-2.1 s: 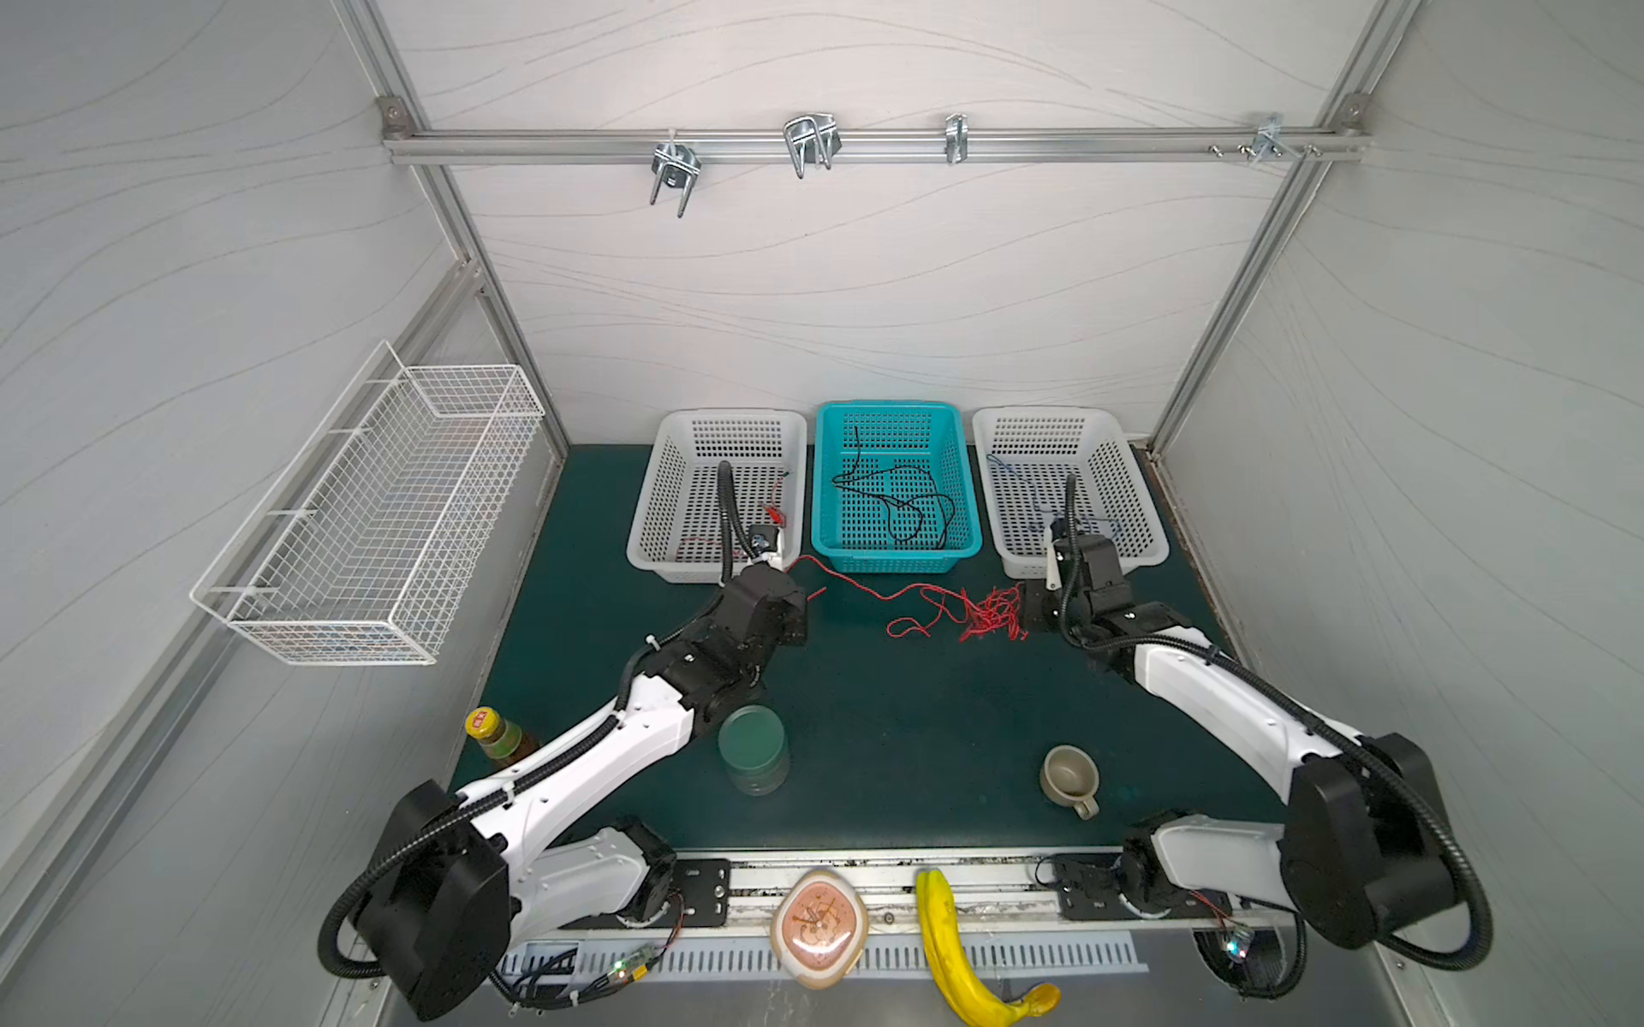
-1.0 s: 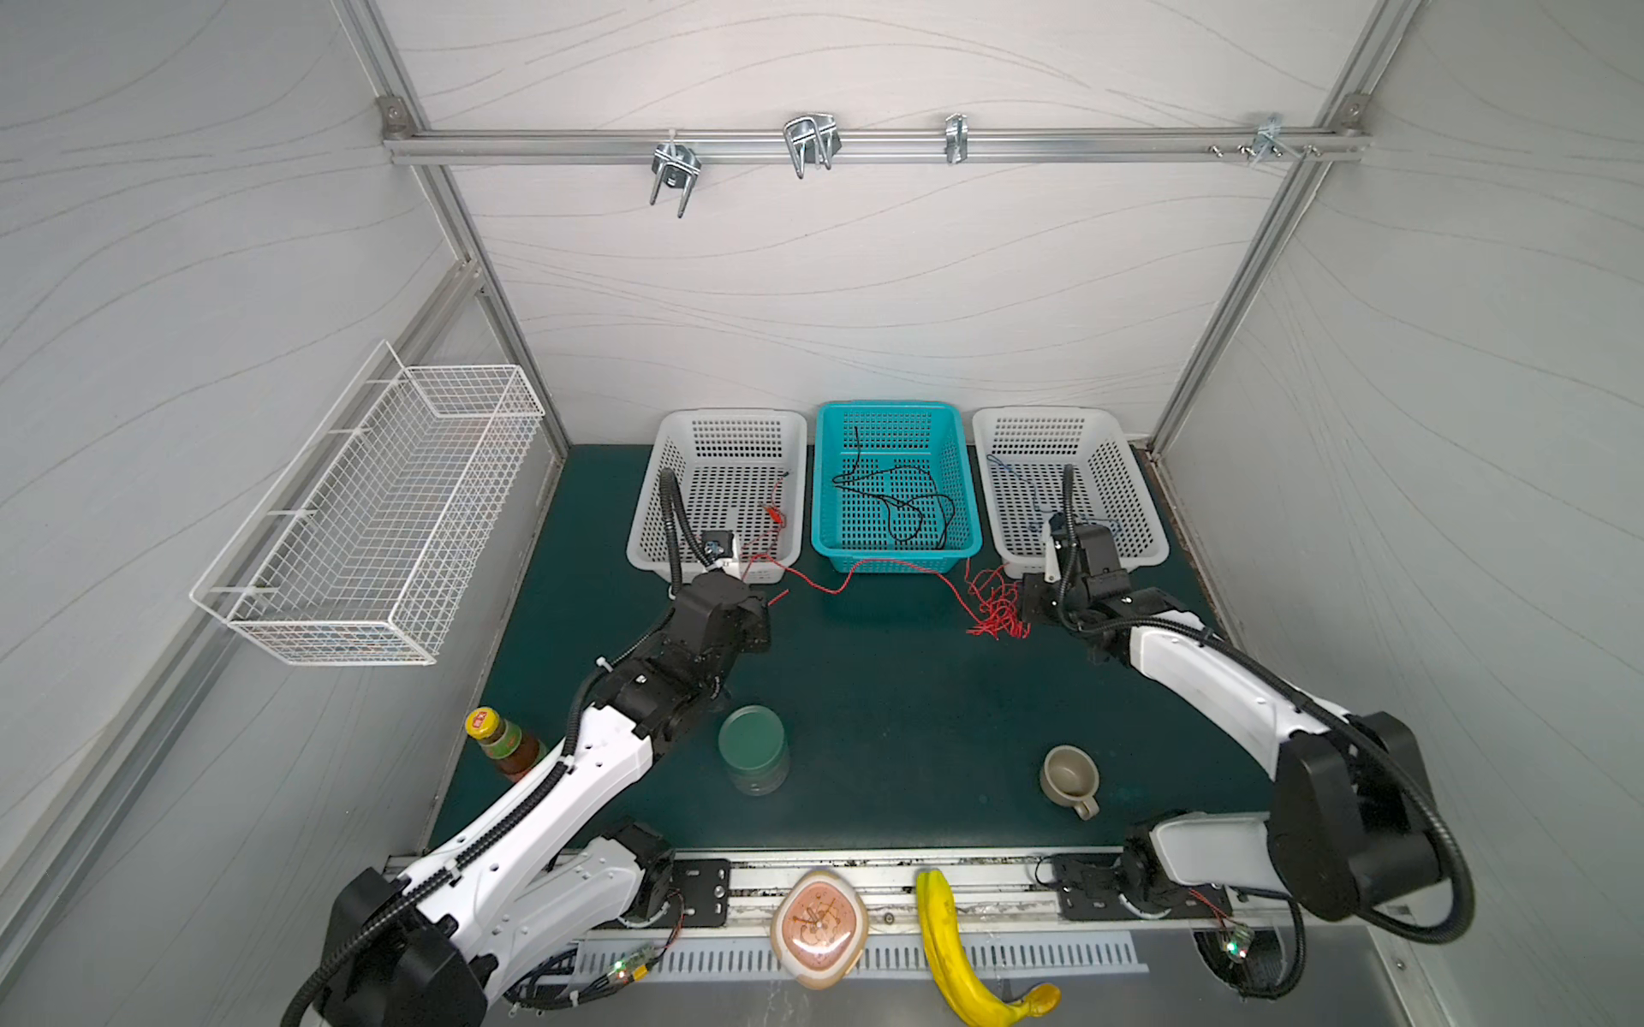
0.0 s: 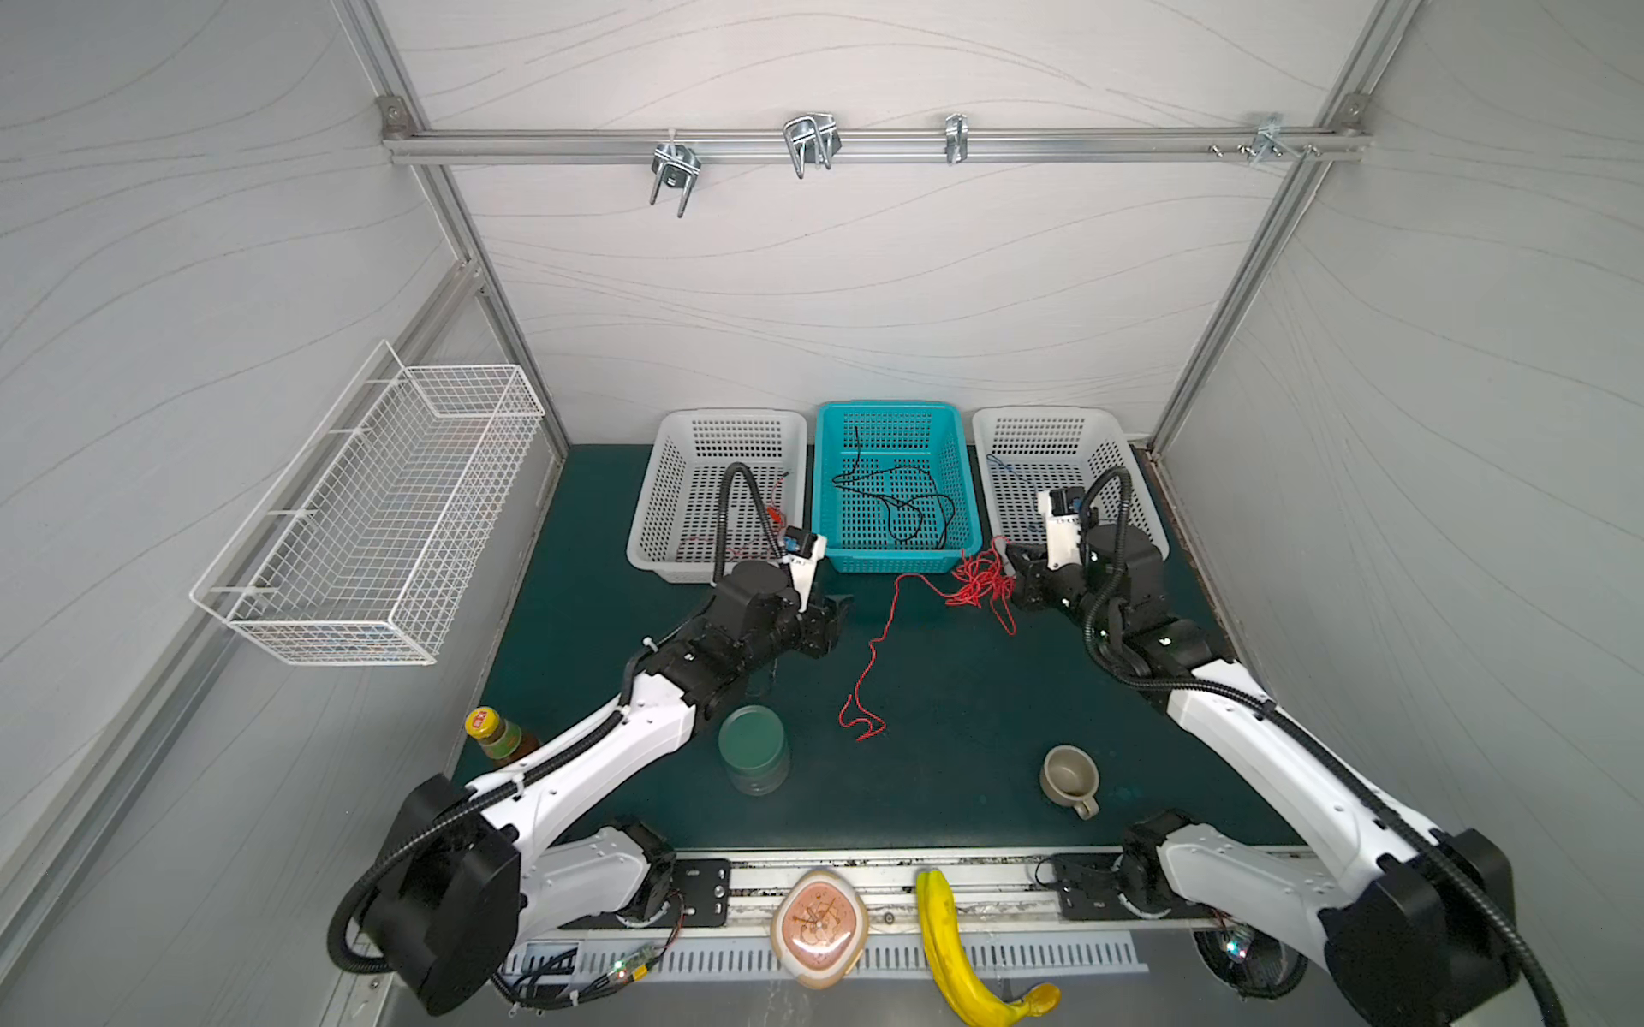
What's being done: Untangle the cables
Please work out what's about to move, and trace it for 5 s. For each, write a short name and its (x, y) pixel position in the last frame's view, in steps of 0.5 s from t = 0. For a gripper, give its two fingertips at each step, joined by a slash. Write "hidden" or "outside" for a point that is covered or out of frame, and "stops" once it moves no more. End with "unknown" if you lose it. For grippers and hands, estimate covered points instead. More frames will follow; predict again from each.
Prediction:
long red cable: (879, 642) (867, 658) (857, 673) (848, 684) (827, 687) (831, 664) (818, 619) (775, 555) (742, 517) (717, 492) (707, 489)
kinked red cable: (979, 580) (959, 570) (942, 563) (941, 568) (946, 581) (963, 598) (962, 609) (952, 619) (938, 621) stops
short red cable: (1002, 593) (1002, 590) (1002, 588) (1001, 592) (999, 601) (997, 605) (995, 608) (982, 604) (970, 602) stops
left gripper: (822, 593)/(848, 606) (858, 582)/(881, 596) (890, 574)/(908, 587) (904, 576)/(911, 581) (900, 568)/(908, 574) (882, 544)/(890, 549) (844, 498)/(851, 503) (779, 443)/(787, 446) (750, 444)/(758, 445) (736, 461)/(746, 461) (742, 476)/(762, 479)
right gripper: (1004, 562)/(1007, 555) (983, 542)/(986, 535) (964, 527)/(967, 519) (960, 533)/(963, 525) (970, 551)/(972, 543) (988, 575)/(990, 568) (991, 593)/(994, 585) (977, 602)/(980, 594) (967, 603)/(970, 596) stops

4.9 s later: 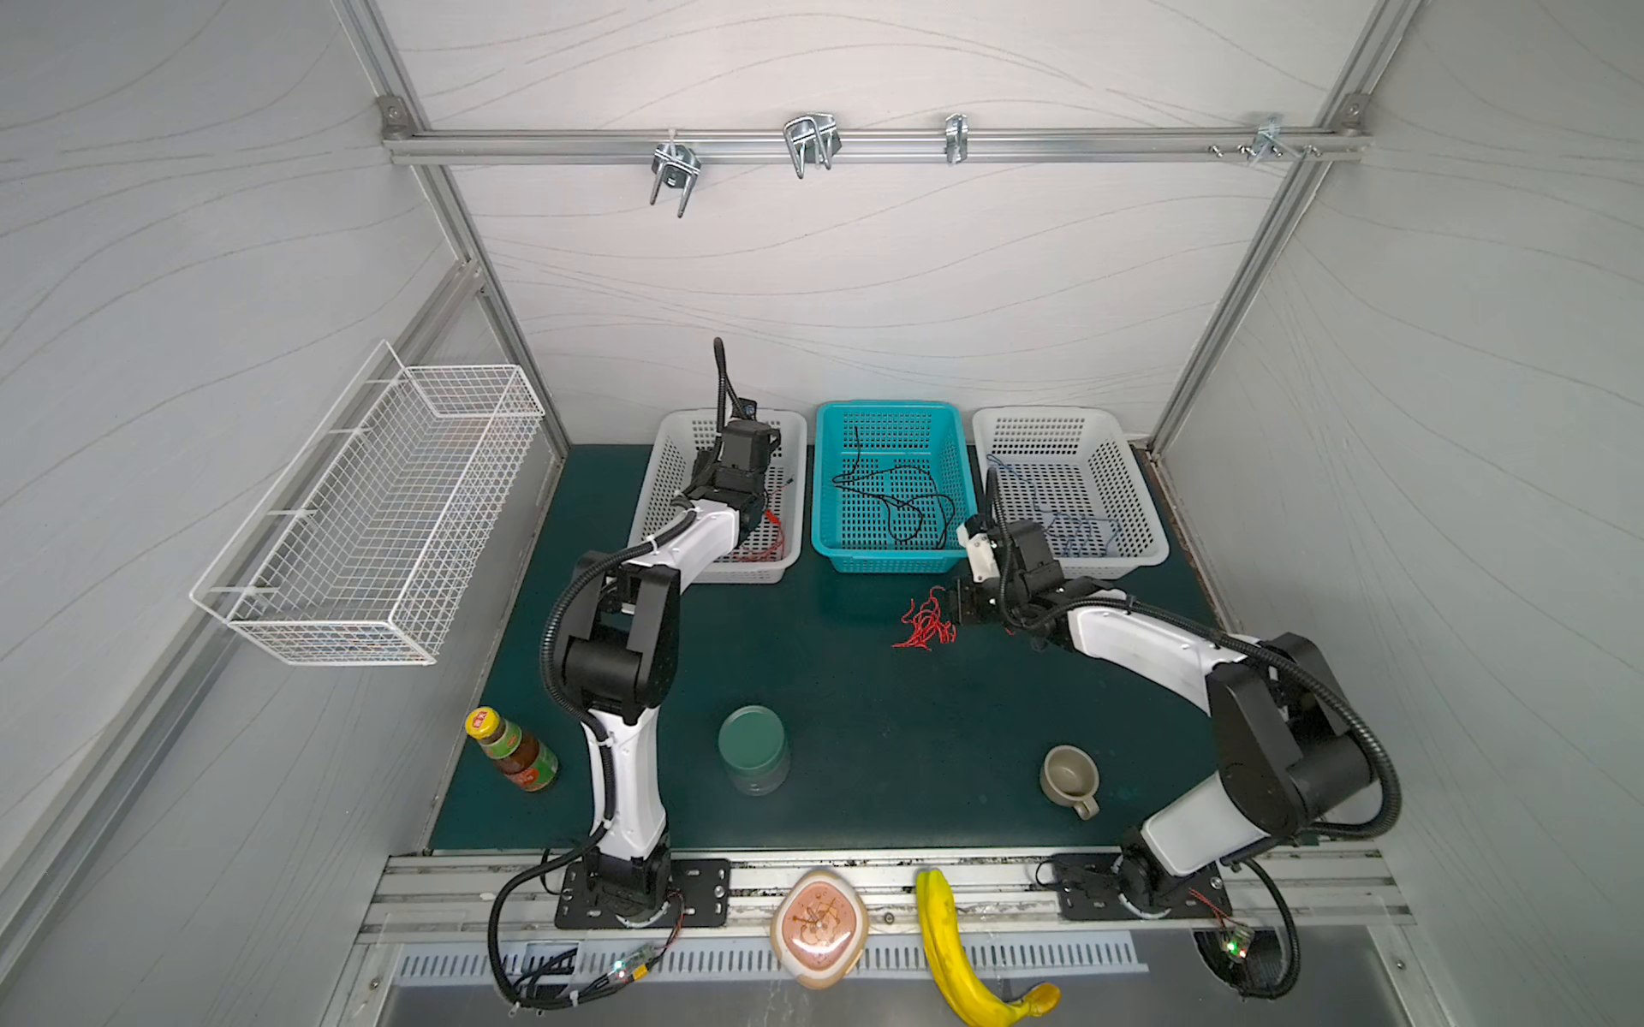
kinked red cable: (925, 621) (925, 621) (926, 630) (921, 632) (914, 621) (913, 618) (908, 612) (900, 603) (899, 594) (894, 603) (889, 621)
left gripper: (742, 475)/(760, 478) (740, 480)/(768, 483) (790, 517)/(817, 523) (836, 558)/(860, 569) (876, 609)/(894, 624) (882, 614)/(894, 626) (875, 615)/(884, 622) (854, 602)/(861, 608) (821, 585)/(829, 590) (796, 596)/(804, 601) (796, 598)/(812, 626)

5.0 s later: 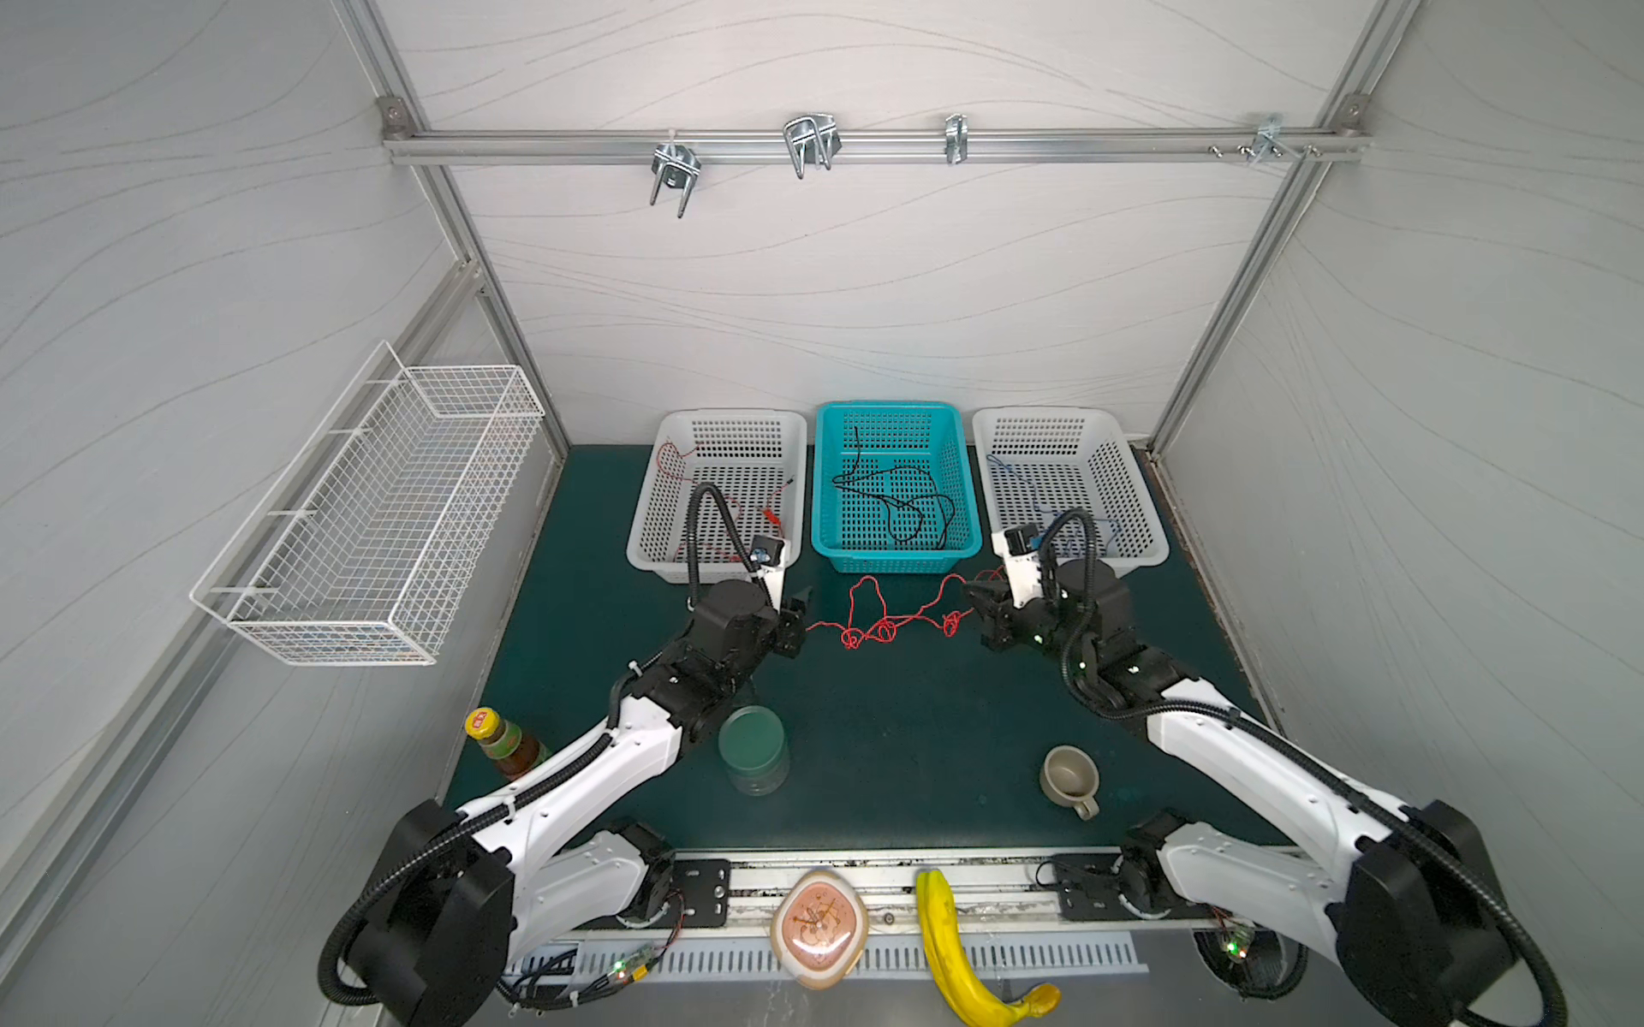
kinked red cable: (889, 621) (887, 625) (885, 626) (884, 618) (887, 615) (870, 628) (866, 637) (843, 619) (790, 562) (748, 521) (727, 514)
left gripper: (796, 598)/(812, 626) (824, 603)/(826, 636) (838, 605)/(834, 641) (836, 596)/(835, 634) (855, 589)/(857, 625) (887, 600)/(891, 622) (887, 601)/(892, 611) (864, 586)/(871, 592) (817, 548)/(825, 551) (765, 493)/(772, 496) (738, 465)/(746, 468)
right gripper: (966, 591)/(968, 583) (955, 589)/(957, 581) (946, 588)/(948, 580) (943, 581)/(945, 573) (937, 579)/(939, 571) (923, 585)/(926, 577) (918, 583)/(923, 576) (913, 585)/(928, 569) (924, 585)/(942, 567) (938, 592)/(959, 574) (945, 593)/(965, 575)

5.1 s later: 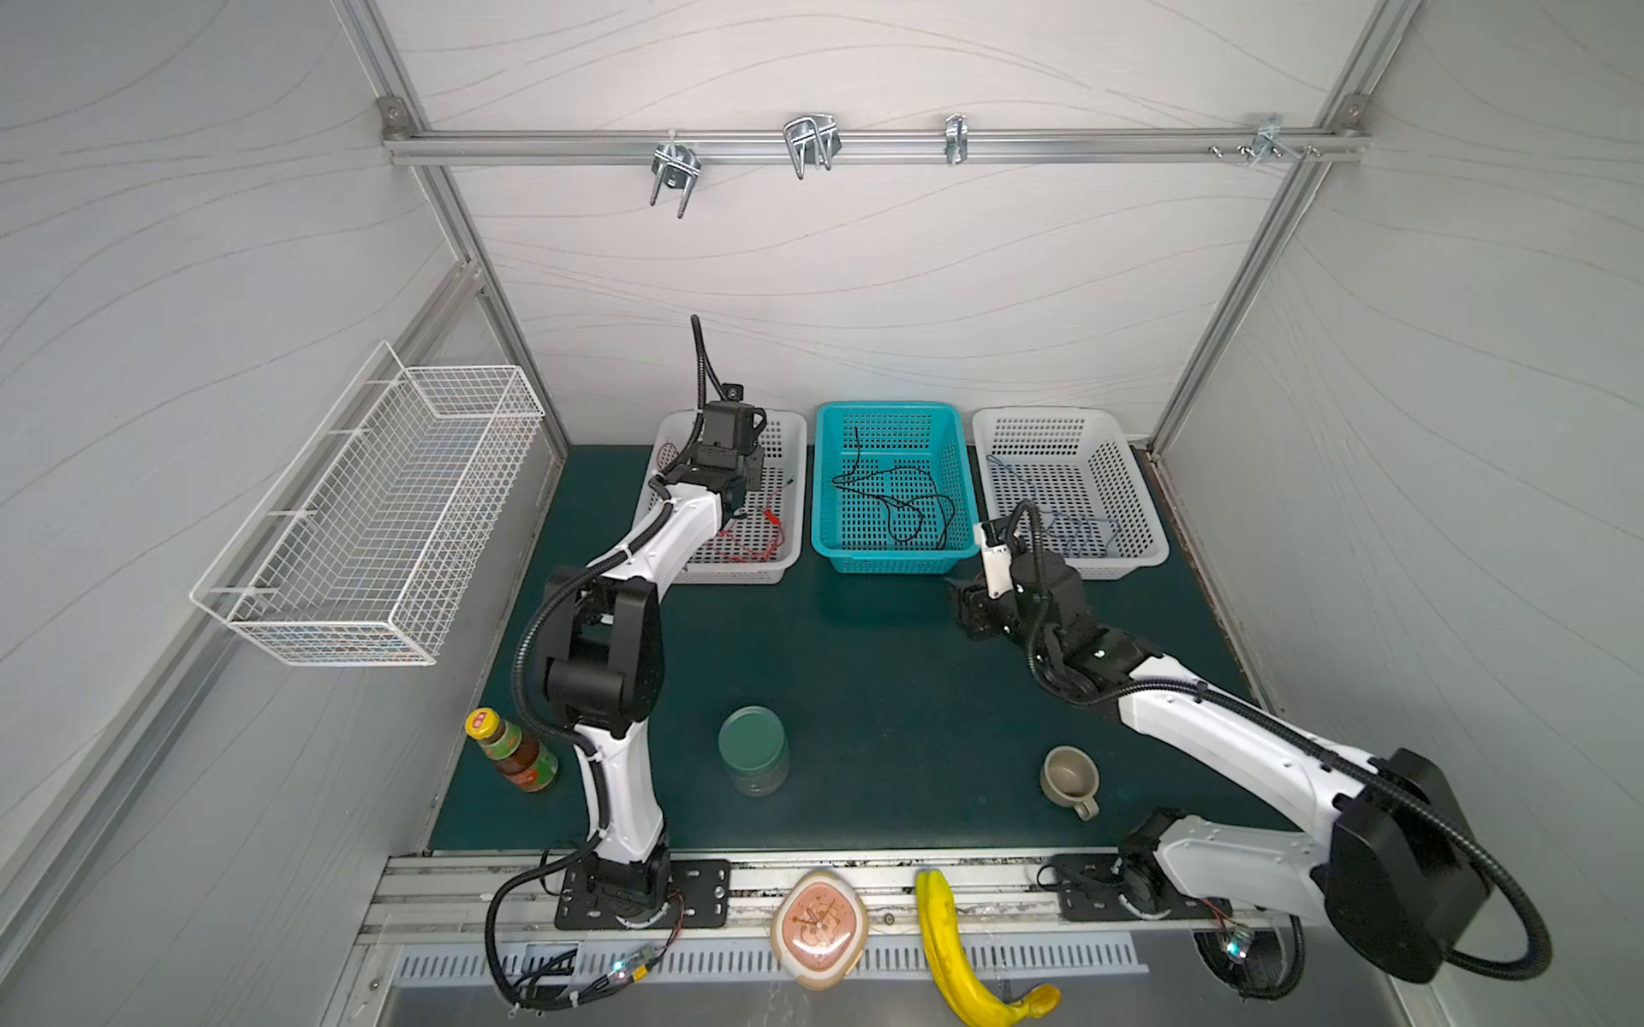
short red cable: hidden hidden hidden (976, 588) (985, 586) (987, 587) (984, 588) (974, 590) (948, 577) (923, 563) (918, 552)
left gripper: (735, 462)/(742, 465) (740, 482)/(758, 484) (739, 474)/(762, 477) (738, 466)/(766, 471) (780, 488)/(807, 496) (811, 535)/(837, 545) (803, 553)/(829, 564) (801, 557)/(827, 567) (815, 559)/(840, 571) (861, 586)/(885, 599) (867, 584)/(890, 597)
right gripper: (945, 593)/(966, 575) (946, 593)/(967, 576) (953, 595)/(973, 578) (960, 597)/(979, 581) (982, 602)/(998, 586) (990, 611)/(1003, 597) (982, 605)/(991, 596) (975, 601)/(981, 594) (947, 588)/(952, 580) (926, 585)/(931, 577) (923, 586)/(928, 579)

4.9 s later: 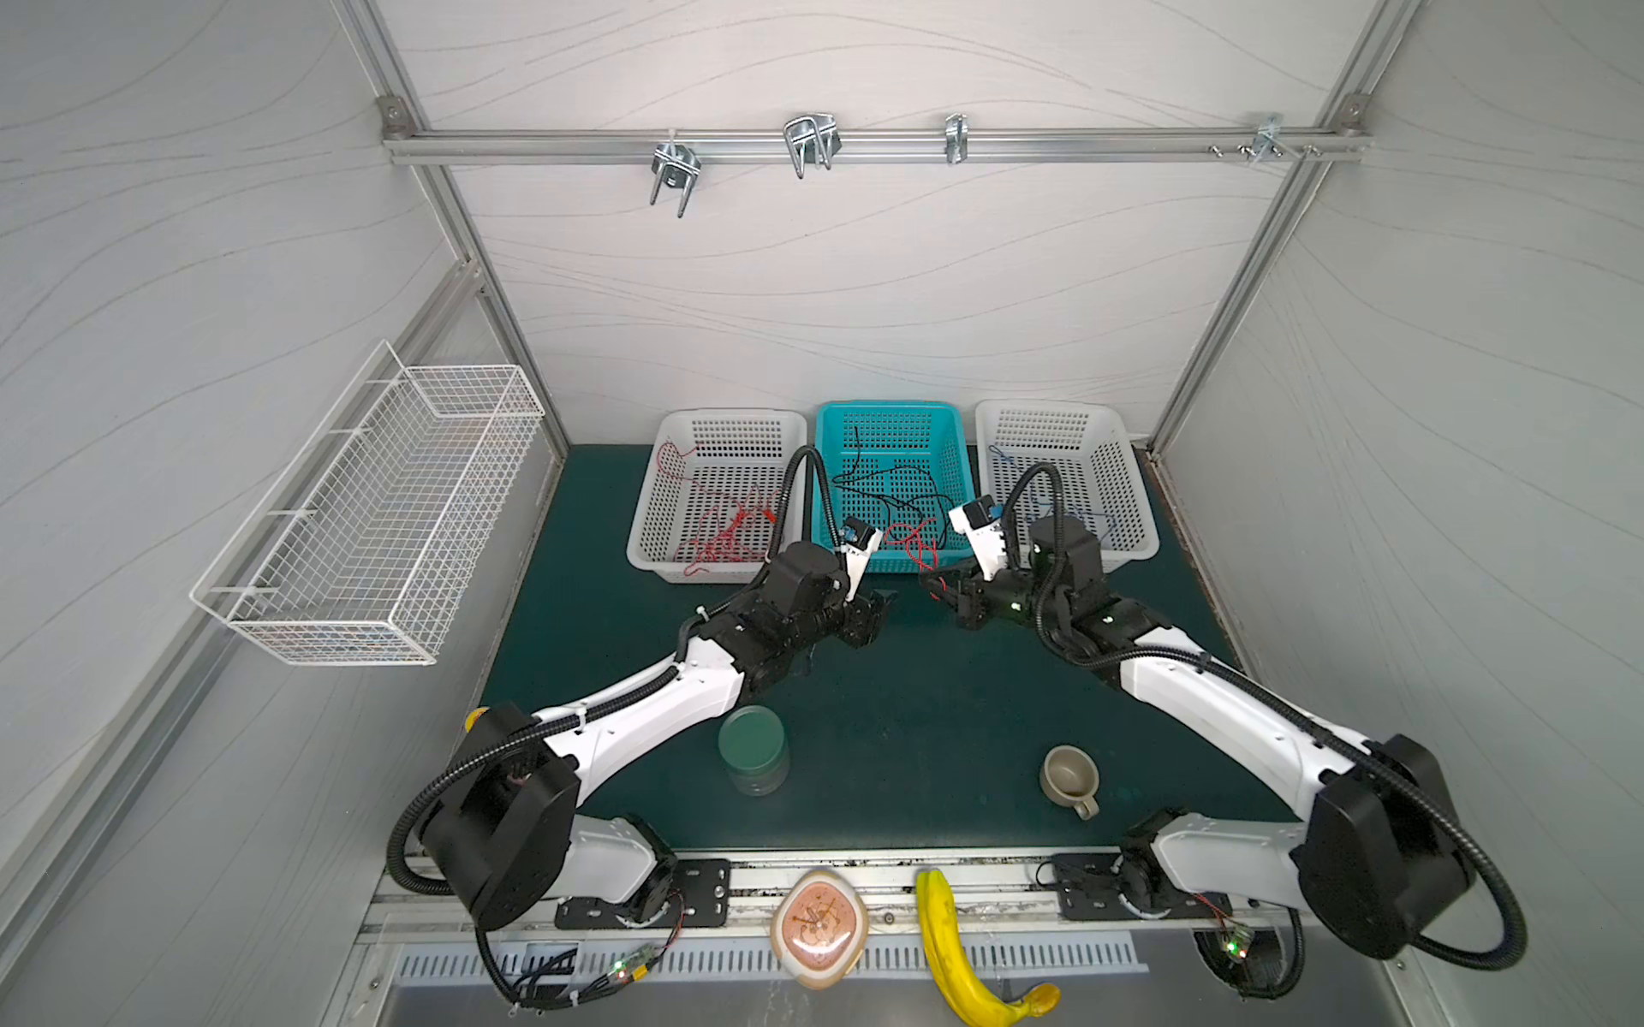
short red cable: (920, 549) (904, 567) (894, 562) (890, 569) (889, 566) (887, 567) (858, 557) (822, 542) (782, 520) (760, 515) (760, 527)
left gripper: (868, 585)/(891, 598) (860, 575)/(884, 585) (860, 575)/(881, 591) (867, 571)/(885, 588) (870, 568)/(886, 584) (869, 561)/(878, 570) (841, 549)/(849, 556) (805, 534)/(813, 539) (758, 511)/(766, 515) (735, 507)/(744, 509) (731, 511)/(751, 515)
right gripper: (925, 585)/(930, 578) (915, 593)/(920, 585) (904, 593)/(909, 585) (900, 597)/(905, 590) (899, 594)/(904, 586) (897, 593)/(906, 579) (908, 592)/(922, 575) (923, 590)/(941, 572) (938, 586)/(956, 568) stops

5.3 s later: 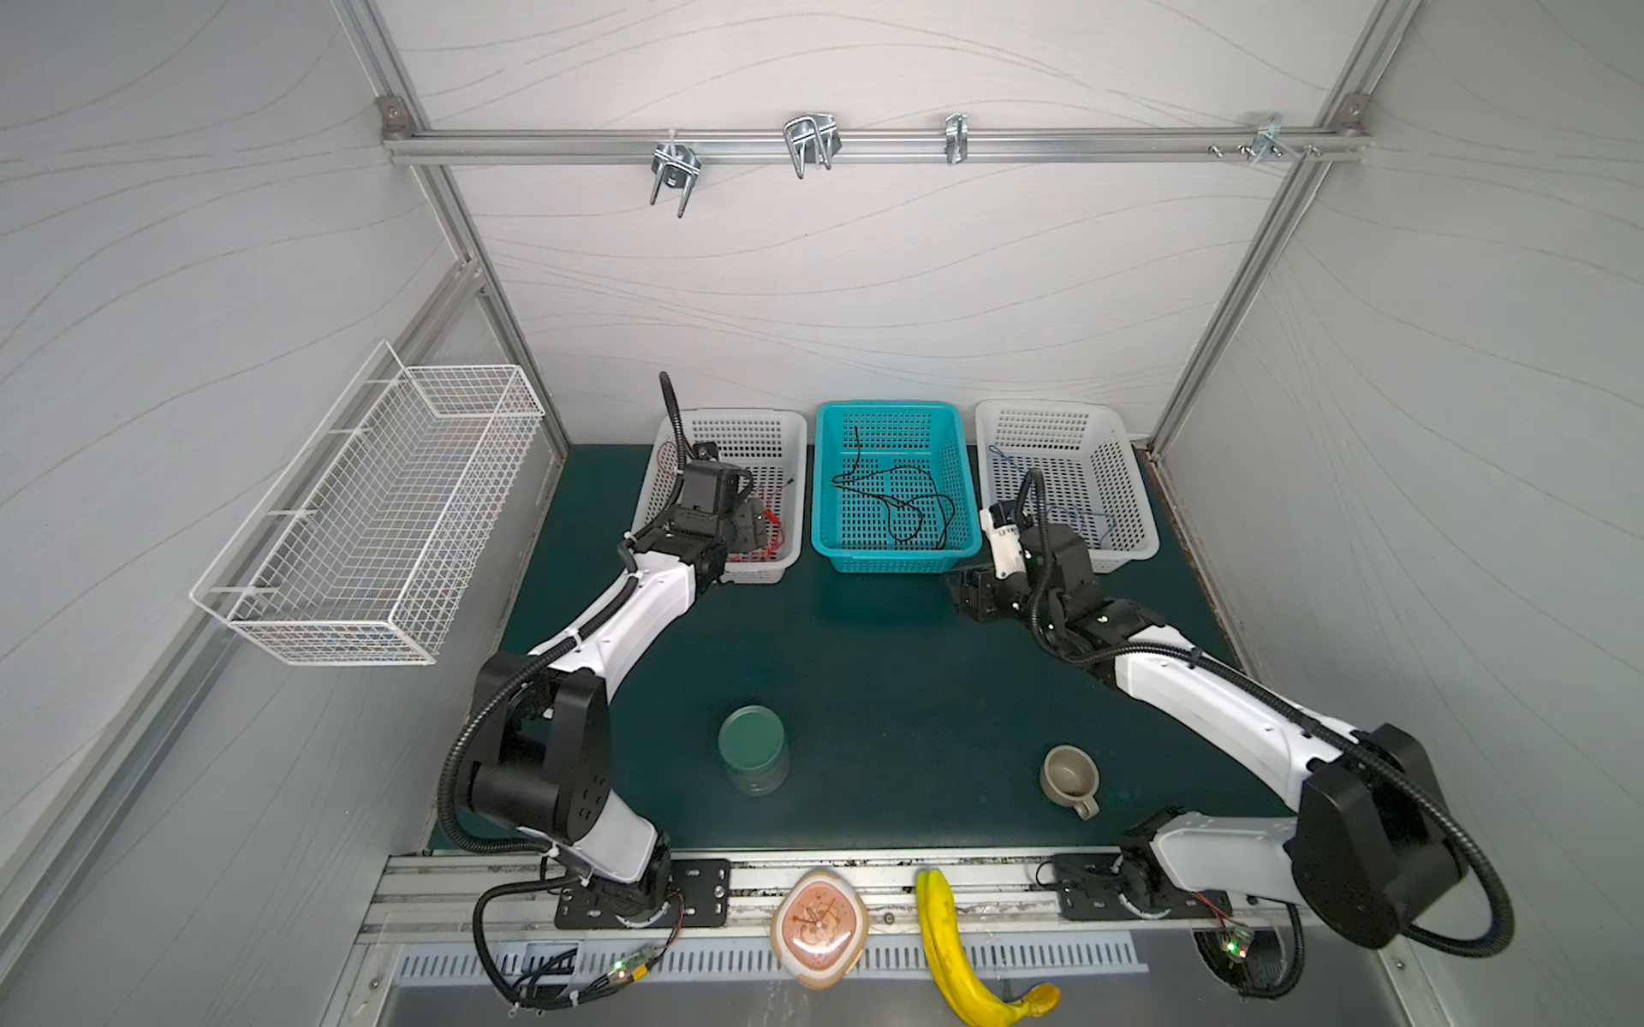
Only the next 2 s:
left gripper: (724, 508)/(753, 513) (699, 549)/(729, 554) (687, 580)/(718, 585) (686, 595)/(717, 600) (681, 593)/(712, 598)
right gripper: (945, 583)/(963, 565) (1001, 591)/(1019, 575) (1031, 602)/(1046, 585) (1030, 608)/(1040, 590) (1022, 601)/(1033, 583)

